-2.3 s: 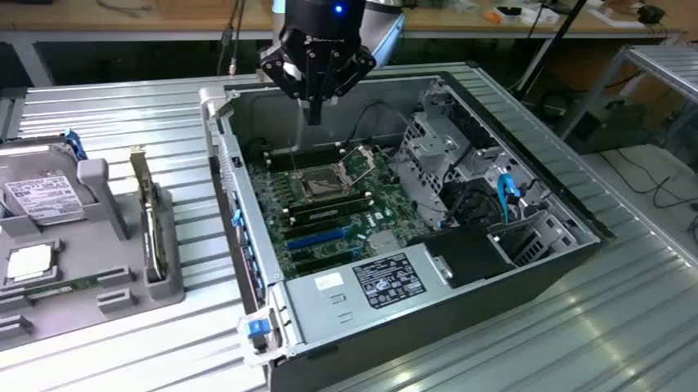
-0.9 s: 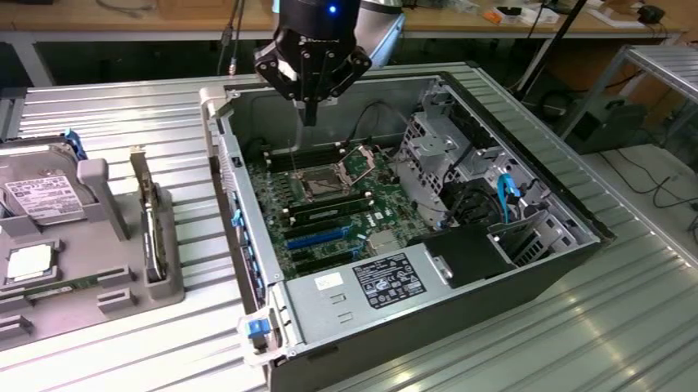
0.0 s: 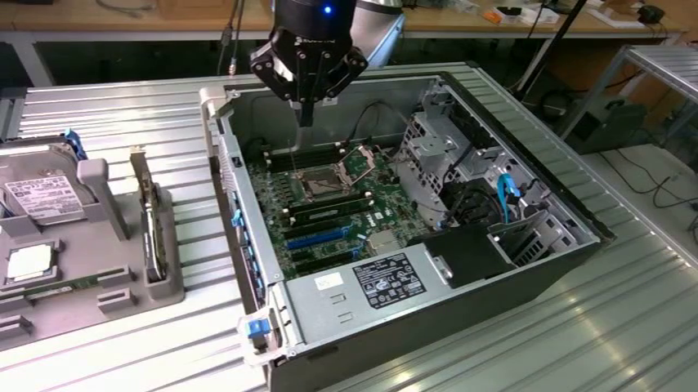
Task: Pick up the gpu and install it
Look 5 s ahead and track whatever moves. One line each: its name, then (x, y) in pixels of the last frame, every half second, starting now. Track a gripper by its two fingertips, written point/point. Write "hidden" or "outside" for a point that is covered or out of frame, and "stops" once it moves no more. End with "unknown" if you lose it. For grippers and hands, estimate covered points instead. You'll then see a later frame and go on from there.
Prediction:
black two-finger gripper: (303, 126)/(310, 126) (300, 127)/(307, 127) (298, 128)/(304, 128) (295, 128)/(302, 128) (293, 129)/(299, 129) (290, 129)/(297, 129) (288, 130)/(295, 130) (286, 130)/(293, 130) (284, 131)/(290, 131) (281, 132)/(287, 132) (278, 132)/(284, 132)

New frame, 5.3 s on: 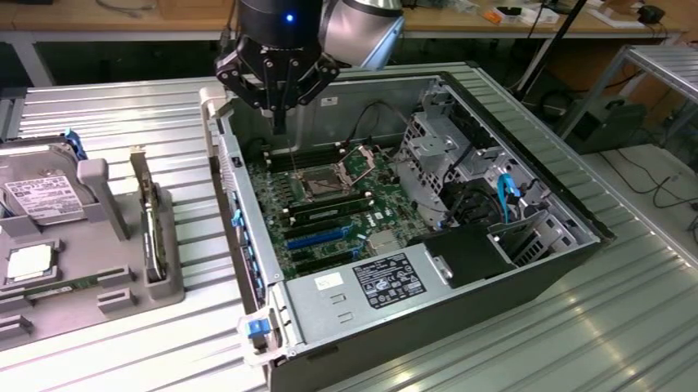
black two-finger gripper: (276, 133)/(282, 133) (273, 134)/(280, 134) (270, 135)/(277, 135) (267, 136)/(274, 136) (261, 138)/(267, 138) (255, 139)/(262, 139) (250, 140)/(256, 140) (243, 142)/(249, 142) (236, 144)/(242, 144) (230, 145)/(237, 145) (224, 146)/(231, 146)

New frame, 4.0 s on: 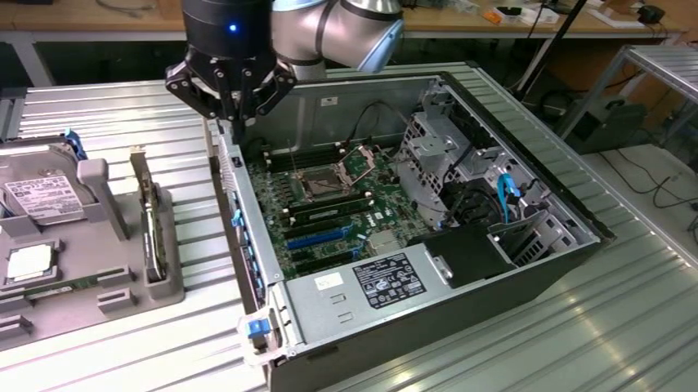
black two-finger gripper: (236, 144)/(242, 144) (230, 145)/(237, 145) (224, 146)/(231, 146) (218, 147)/(226, 147) (213, 149)/(220, 148) (210, 150)/(217, 149) (206, 150)/(214, 149) (200, 152)/(208, 151) (193, 153)/(201, 152) (185, 154)/(193, 153) (177, 156)/(185, 155)

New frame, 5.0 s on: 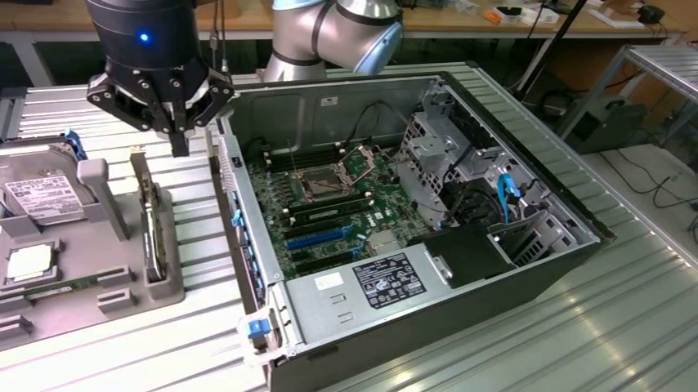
black two-finger gripper: (177, 156)/(185, 155) (168, 157)/(177, 156) (160, 159)/(169, 158) (154, 160)/(163, 159) (152, 160)/(160, 159) (150, 160)/(159, 159) (143, 161)/(152, 160) (128, 162)/(137, 161) stops

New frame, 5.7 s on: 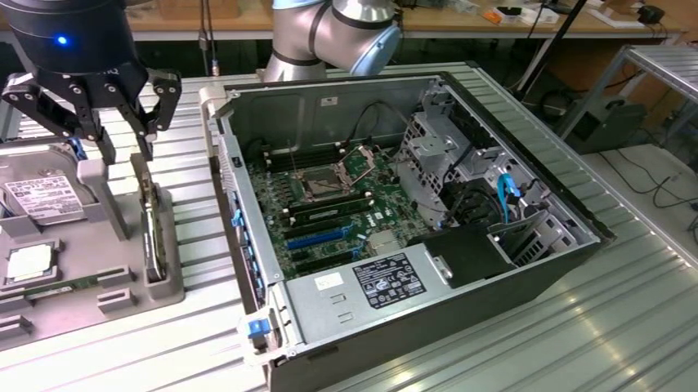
black two-finger gripper: (110, 163)/(148, 159) (111, 165)/(148, 161) (113, 171)/(150, 167) (116, 182)/(152, 177) (118, 192)/(153, 187) (122, 201)/(156, 197) (124, 208)/(158, 204) (126, 213)/(159, 209) (128, 220)/(160, 215) (130, 230)/(162, 226) (132, 234)/(163, 229)

